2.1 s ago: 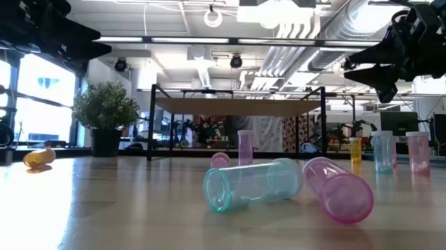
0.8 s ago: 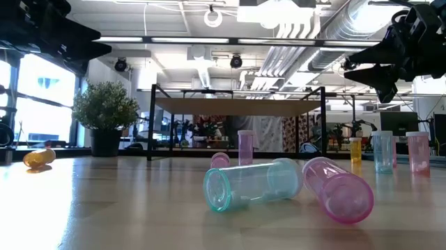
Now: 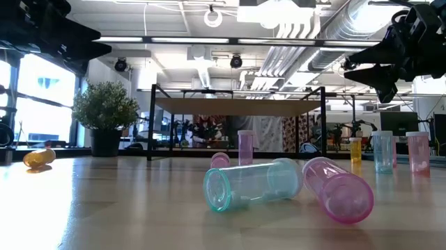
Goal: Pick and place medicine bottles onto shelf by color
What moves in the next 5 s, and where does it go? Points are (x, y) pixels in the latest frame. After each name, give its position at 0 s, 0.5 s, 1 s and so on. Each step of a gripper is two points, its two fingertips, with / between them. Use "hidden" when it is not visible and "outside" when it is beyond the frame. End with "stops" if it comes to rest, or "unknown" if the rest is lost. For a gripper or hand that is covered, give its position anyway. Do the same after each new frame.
robot's left gripper: (111, 49)/(101, 37) (111, 48)/(101, 36) (112, 50)/(103, 35) (115, 46)/(110, 28) stops
robot's right gripper: (348, 62)/(344, 76) (348, 62)/(344, 76) (348, 62)/(344, 76) (355, 19)/(349, 37) (367, 28)/(368, 44) (376, 62)/(382, 75) (378, 90)/(383, 99) (374, 108)/(380, 115) (380, 126)/(384, 130) (380, 142)/(383, 143) (382, 142)/(384, 143)

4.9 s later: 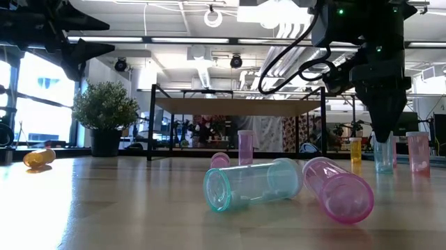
teal medicine bottle: (383, 152) (355, 121) (309, 67) (286, 44) (294, 66) (283, 85) (281, 94) (281, 95) stops
robot's right gripper: (382, 142)/(384, 143) (350, 104)/(353, 108) (283, 31)/(287, 37) (291, 36)/(295, 38) (292, 62)/(295, 63) (282, 81)/(283, 82) (281, 87)/(283, 88) (280, 90)/(282, 91) stops

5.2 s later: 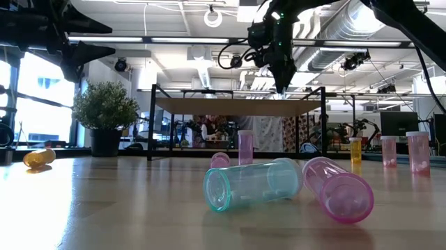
robot's left gripper: (116, 50)/(113, 32) (116, 51)/(114, 33) (112, 47)/(108, 24) (100, 30)/(94, 4) (90, 27)/outside (93, 44)/(87, 17) (103, 51)/(101, 28) stops
robot's right gripper: (280, 93)/(283, 94) (274, 80)/(278, 82) (269, 51)/(276, 56) (270, 18)/(277, 27) (266, 5)/(275, 14) (288, 25)/(295, 32) (298, 42)/(302, 53) (277, 78)/(279, 89) (259, 93)/(262, 100) (242, 125)/(247, 127) (240, 136)/(245, 138)

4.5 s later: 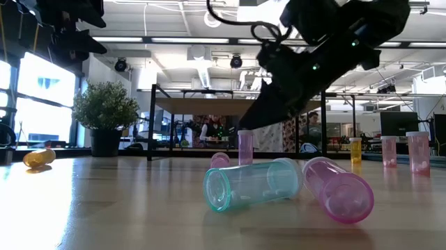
purple medicine bottle: (245, 149) (245, 149) (242, 128) (233, 77) (240, 82) (246, 87) (251, 93) (251, 98) stops
robot's left gripper: (105, 51)/(103, 28) (105, 51)/(104, 28) (105, 51)/(103, 28) (110, 52)/(109, 31) (113, 54)/(114, 35) (116, 56)/(118, 38) (116, 56)/(119, 38) (117, 55)/(119, 37) (117, 55)/(119, 37) (116, 55)/(119, 37) (112, 59)/(116, 39)
robot's right gripper: (240, 126)/(246, 128) (240, 137)/(245, 139) (240, 132)/(243, 134) (230, 66)/(234, 70) (242, 53)/(245, 56) (246, 78)/(250, 80) (245, 88)/(249, 89) (247, 91)/(251, 92) (247, 91)/(251, 92) (247, 93)/(253, 94) (250, 76)/(256, 78)

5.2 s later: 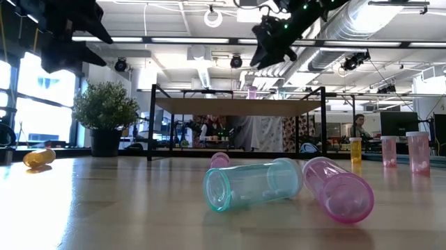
orange medicine bottle: (39, 158) (39, 158) (39, 158) (39, 158) (39, 158) (39, 158) (39, 158) (64, 146) (102, 124) (169, 68) (196, 26)
robot's left gripper: (104, 64)/(110, 45) (76, 88)/(93, 71) (47, 120)/(68, 112) (29, 128)/(47, 125) (23, 138)/(50, 135) (17, 156)/(50, 153) (14, 167)/(44, 167) (24, 166)/(39, 166) (104, 131)/(114, 125) (172, 76)/(177, 67) (201, 36)/(202, 26)
robot's right gripper: (250, 64)/(257, 67) (247, 52)/(253, 57) (256, 62)/(260, 64) (261, 67)/(266, 69) (262, 68)/(266, 70) (262, 68)/(266, 70) (262, 68)/(266, 69) (262, 68)/(266, 69) (252, 49)/(255, 58) (230, 0)/(232, 17) outside

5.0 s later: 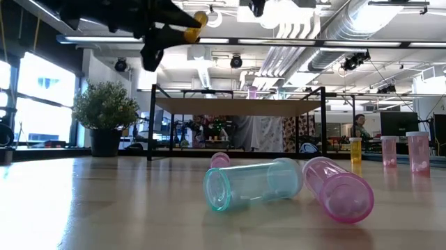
orange medicine bottle: (196, 26) (198, 31) (200, 35) (200, 35) (200, 35) (200, 36) (203, 40) (215, 58) (222, 78) (223, 88) (220, 90)
robot's left gripper: (201, 36)/(202, 26) (208, 32)/(209, 24) (204, 45)/(205, 40) (204, 45)/(205, 40) (204, 45)/(205, 40) (204, 45)/(205, 40) (203, 50)/(205, 40) (197, 58)/(201, 47) (196, 60)/(200, 50) stops
robot's right gripper: outside outside outside/(220, 8) (204, 13)/(205, 27) (198, 22)/(199, 34) (199, 26)/(199, 32) (201, 32)/(203, 39) (216, 54)/(219, 57) (221, 74)/(224, 76) (219, 79)/(222, 80) (217, 83)/(221, 84)

